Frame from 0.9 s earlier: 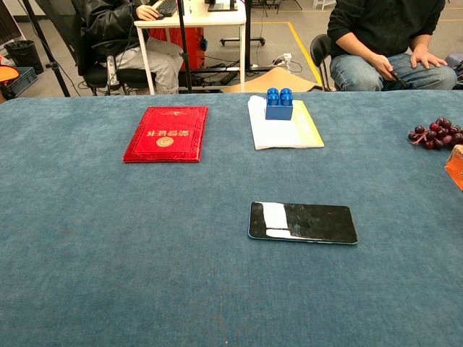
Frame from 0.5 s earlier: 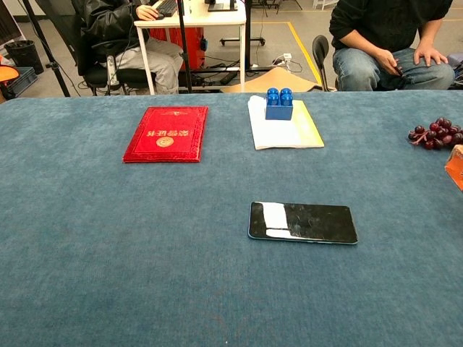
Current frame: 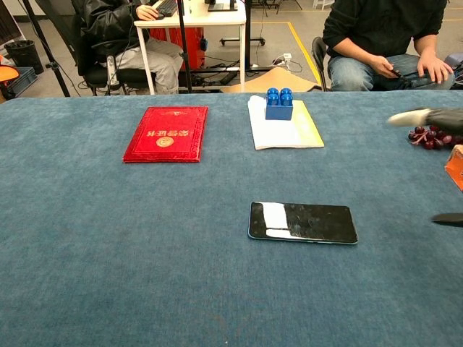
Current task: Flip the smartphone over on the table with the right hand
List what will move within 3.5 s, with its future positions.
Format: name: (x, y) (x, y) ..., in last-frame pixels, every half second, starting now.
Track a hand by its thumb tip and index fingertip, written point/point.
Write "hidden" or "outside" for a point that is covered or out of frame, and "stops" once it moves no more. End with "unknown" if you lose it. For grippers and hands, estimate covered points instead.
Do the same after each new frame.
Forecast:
light blue smartphone: (302, 223) (302, 223) (302, 223) (302, 223) (303, 221) (305, 215) (308, 209) (309, 211)
right robot hand: (432, 219)/(388, 121) (342, 243)/(301, 168) (299, 251)/(260, 192) (307, 247)/(269, 193) (307, 244)/(271, 198) (306, 227)/(275, 198) (313, 200)/(289, 188) (318, 157)/(293, 142)

